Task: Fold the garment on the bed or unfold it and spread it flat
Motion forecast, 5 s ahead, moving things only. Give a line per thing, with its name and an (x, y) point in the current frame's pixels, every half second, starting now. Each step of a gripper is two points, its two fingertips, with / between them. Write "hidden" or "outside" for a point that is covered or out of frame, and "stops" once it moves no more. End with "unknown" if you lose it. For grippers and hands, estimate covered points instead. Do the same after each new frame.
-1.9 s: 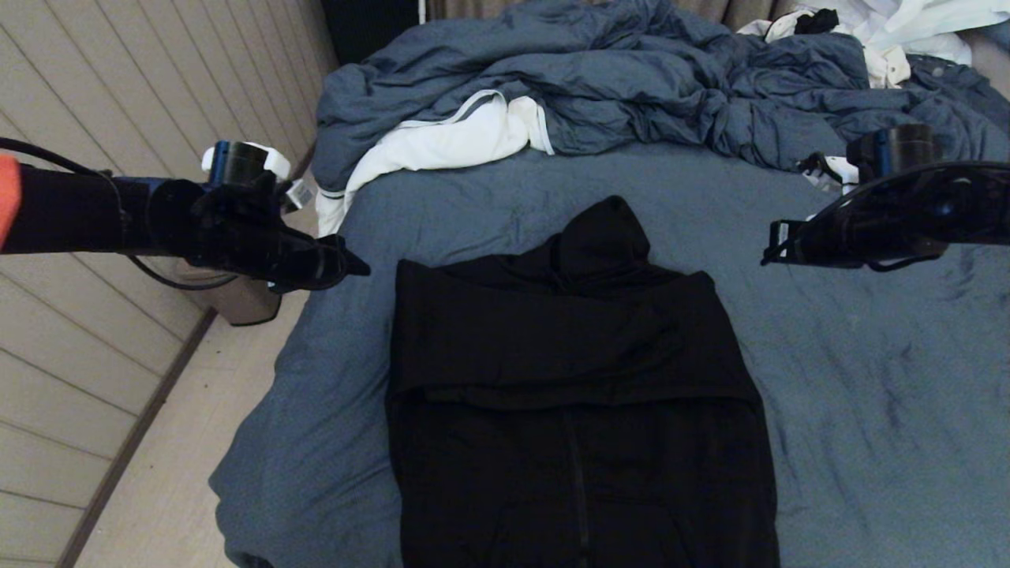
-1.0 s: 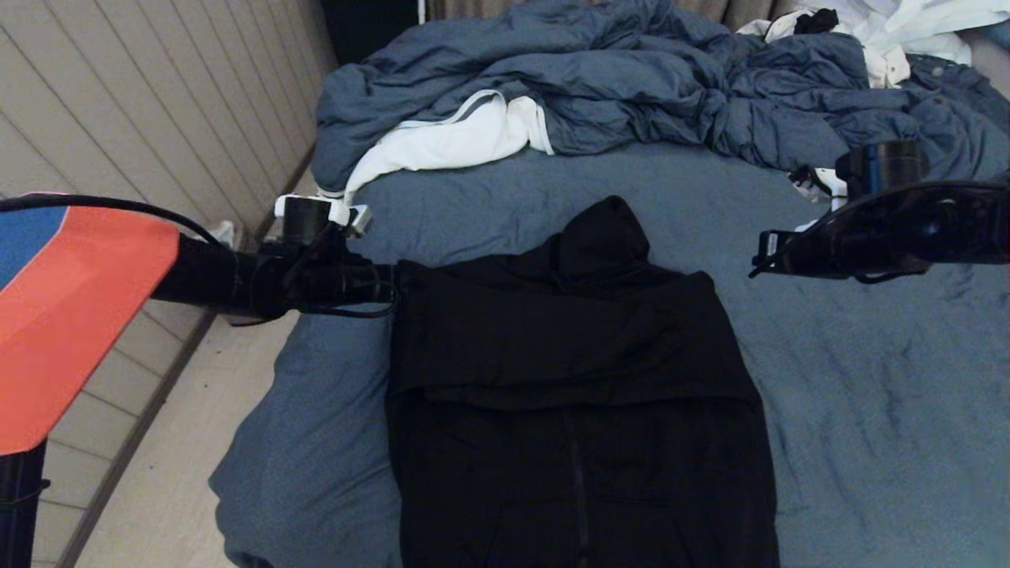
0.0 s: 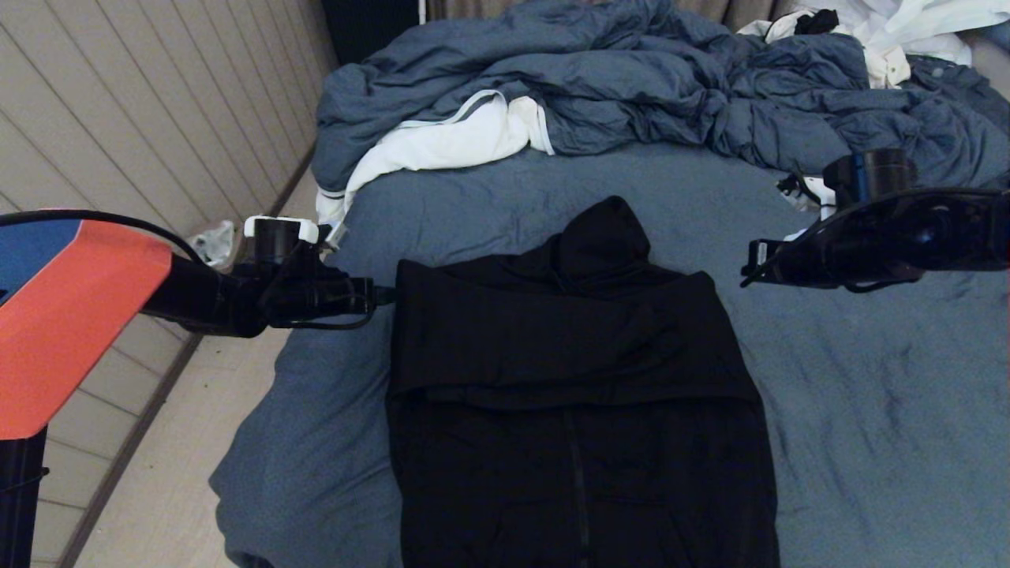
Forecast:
robot's left gripper: (360, 292)/(408, 292) (364, 303)/(412, 303) (374, 305)/(423, 303) (409, 293)/(457, 291) (411, 285)/(459, 284) (402, 298)/(450, 299) (401, 296)/(449, 296) (413, 291)/(435, 290) (422, 286)/(424, 286) stops
robot's right gripper: (750, 276)/(752, 276) (754, 278)/(756, 278) (752, 273)/(754, 273) (757, 274)/(759, 274) (761, 278)/(763, 278) (755, 281)/(757, 281) (754, 283)/(756, 283) (745, 283)/(747, 284) (736, 284)/(737, 284) stops

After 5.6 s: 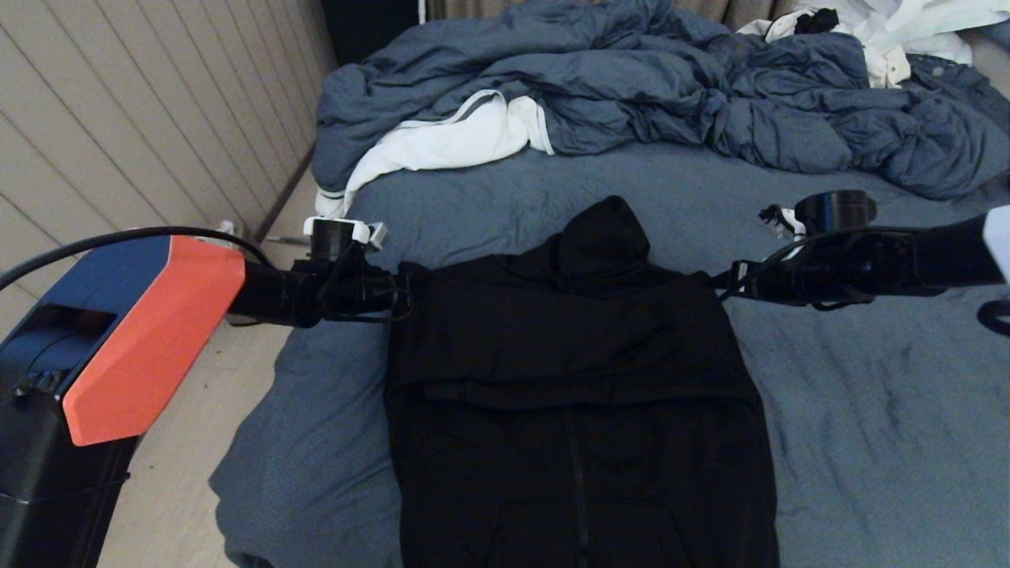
black hoodie: (579, 410) (579, 410) (579, 410) (579, 410) (579, 410) (579, 410) (579, 410) (580, 407) (578, 399) (571, 390) (566, 387)
robot's left gripper: (420, 291)/(422, 291) (421, 293)/(422, 293) (421, 294)/(423, 294) (421, 294)/(423, 294) (422, 295)/(423, 295) (422, 293)/(423, 293) (422, 292)/(423, 292) (419, 278)/(421, 278) (410, 251)/(412, 251) (397, 231)/(398, 231) (387, 222)/(388, 222)
robot's right gripper: (711, 288)/(751, 295) (691, 298)/(739, 306) (678, 308)/(728, 317) (671, 307)/(722, 315) (670, 302)/(721, 310) (668, 292)/(718, 300) (685, 295)/(694, 297) (691, 285)/(694, 286) (693, 256)/(697, 256) (695, 238)/(699, 238) (697, 225)/(701, 226)

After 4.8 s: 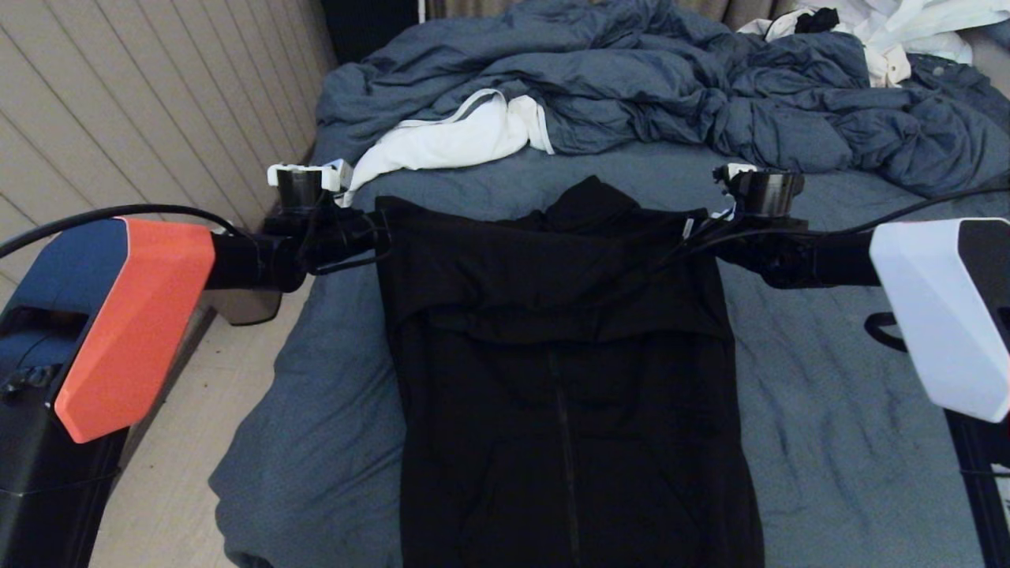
robot's left gripper: (390, 221)/(392, 221) (382, 233)/(383, 232) (377, 243)/(378, 243) (363, 247)/(389, 240) (348, 238)/(387, 228) (345, 238)/(389, 226) (344, 238)/(390, 227) (344, 240)/(391, 228) (334, 242)/(382, 226) (345, 275)/(354, 271) (337, 304)/(338, 304)
robot's right gripper: (696, 227)/(699, 228) (694, 240)/(698, 240) (692, 248)/(695, 248) (693, 251)/(697, 251) (699, 249)/(702, 249) (699, 250)/(703, 250) (695, 252)/(700, 253) (678, 252)/(714, 256) (687, 247)/(730, 253) (693, 287)/(750, 293) (706, 323)/(770, 331)

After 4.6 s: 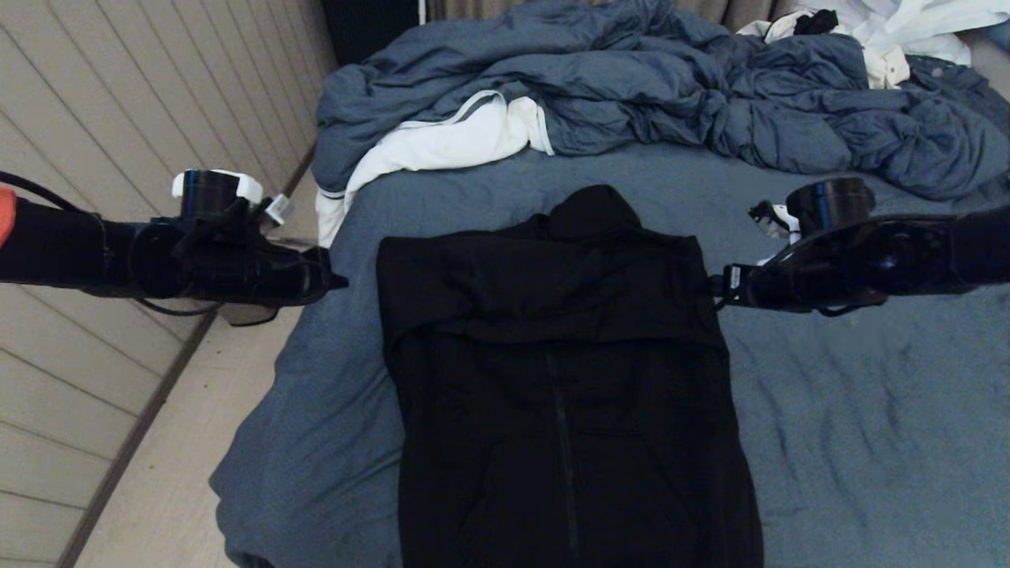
robot's left gripper: (344, 283)/(346, 283) (334, 312)/(336, 311) (328, 325)/(329, 325) (323, 359)/(324, 359) (330, 396)/(331, 396) (332, 390)/(333, 390) (334, 393)/(335, 393) (332, 393)/(334, 393) (329, 390)/(330, 390) (324, 382)/(326, 382) (326, 383)/(327, 382)
robot's right gripper: (697, 297)/(756, 303) (707, 331)/(772, 339) (728, 361)/(774, 366) (752, 410)/(754, 411) (776, 509)/(778, 509) (761, 523)/(763, 523) (755, 527)/(757, 527) (759, 543)/(773, 541) (750, 557)/(798, 549) outside/(786, 559) outside/(768, 561)

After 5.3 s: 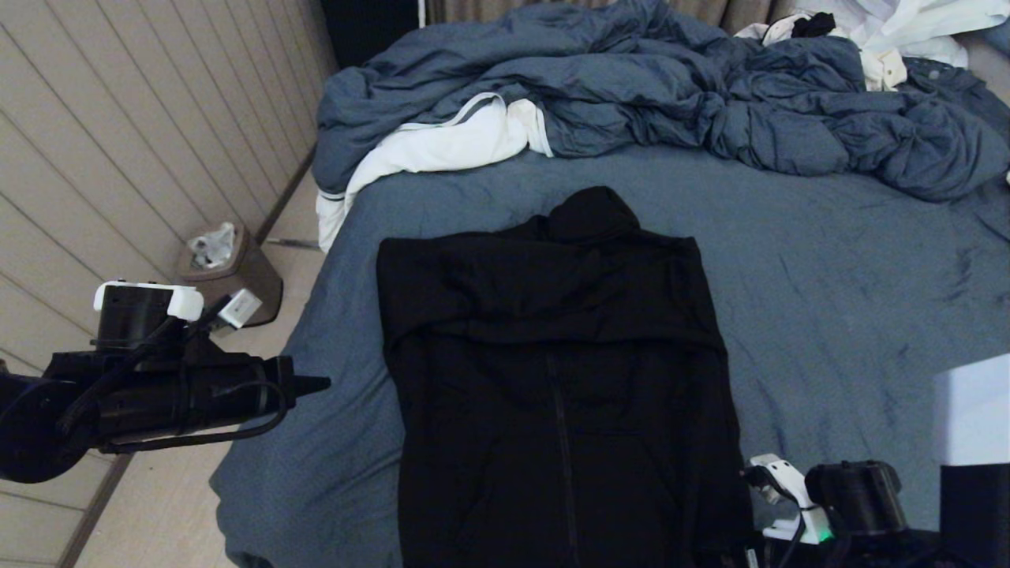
robot's right gripper: outside/(757, 564) outside/(751, 564) outside/(743, 560) outside/(744, 558) outside/(743, 561) outside/(730, 565) (685, 563)/(734, 544) (666, 484)/(718, 468) (649, 372)/(703, 370) (644, 332)/(701, 335) (691, 437)/(757, 437)

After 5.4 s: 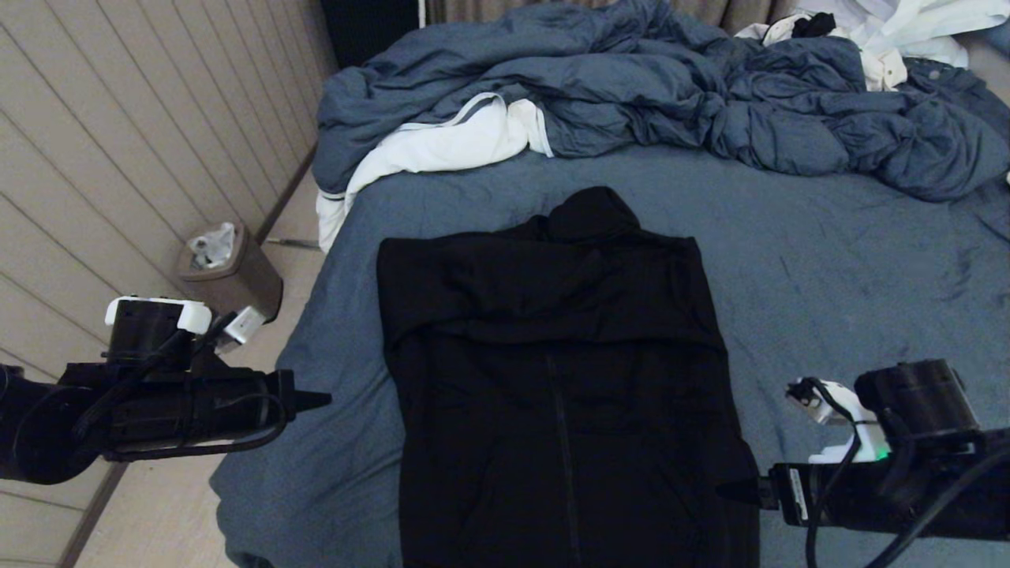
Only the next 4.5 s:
black hoodie: (565, 394) (565, 394) (565, 394) (565, 394) (565, 394) (565, 394) (563, 394) (562, 394) (546, 380) (539, 352)
robot's right gripper: (721, 500)/(793, 499) (734, 532)/(806, 525) (730, 562)/(799, 548) outside/(770, 554) outside outside outside (709, 547)/(712, 546) (663, 431)/(667, 431) (657, 317)/(660, 317)

